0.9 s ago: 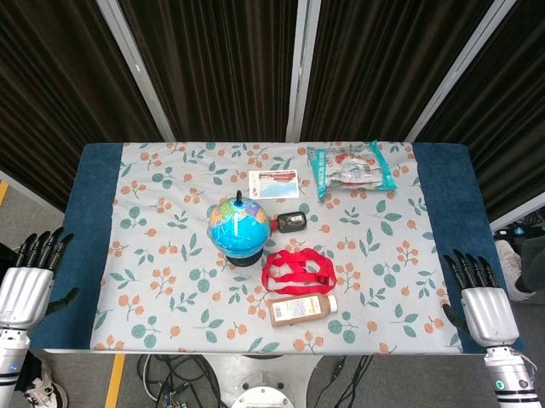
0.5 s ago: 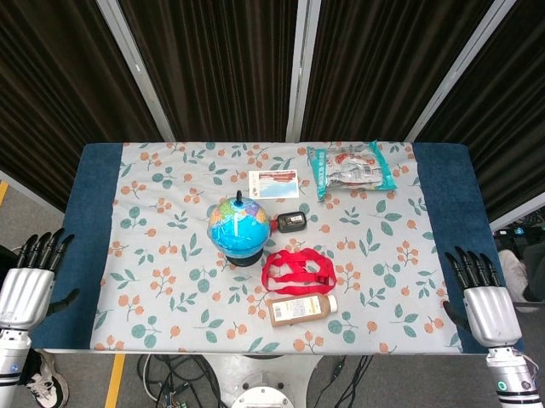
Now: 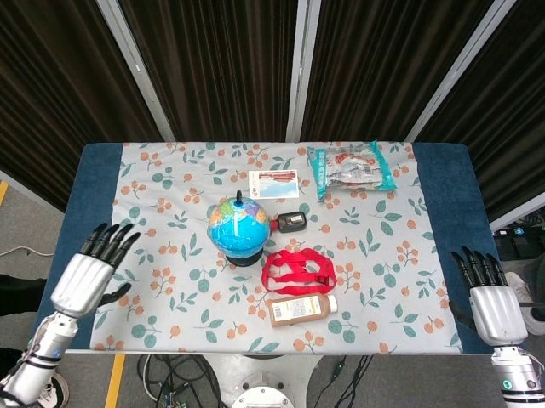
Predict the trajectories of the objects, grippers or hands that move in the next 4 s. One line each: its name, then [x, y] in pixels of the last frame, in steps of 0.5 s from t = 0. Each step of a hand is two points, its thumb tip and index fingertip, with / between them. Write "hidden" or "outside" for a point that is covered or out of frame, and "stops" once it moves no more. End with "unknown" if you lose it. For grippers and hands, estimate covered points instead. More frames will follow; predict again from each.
left robot hand: [129, 285]/[140, 233] [195, 275]/[220, 232] [214, 278]/[243, 238] [218, 279]/[247, 239] [181, 275]/[204, 229] [158, 269]/[174, 221] [217, 274]/[247, 233] [220, 281]/[250, 241] [195, 279]/[220, 235]

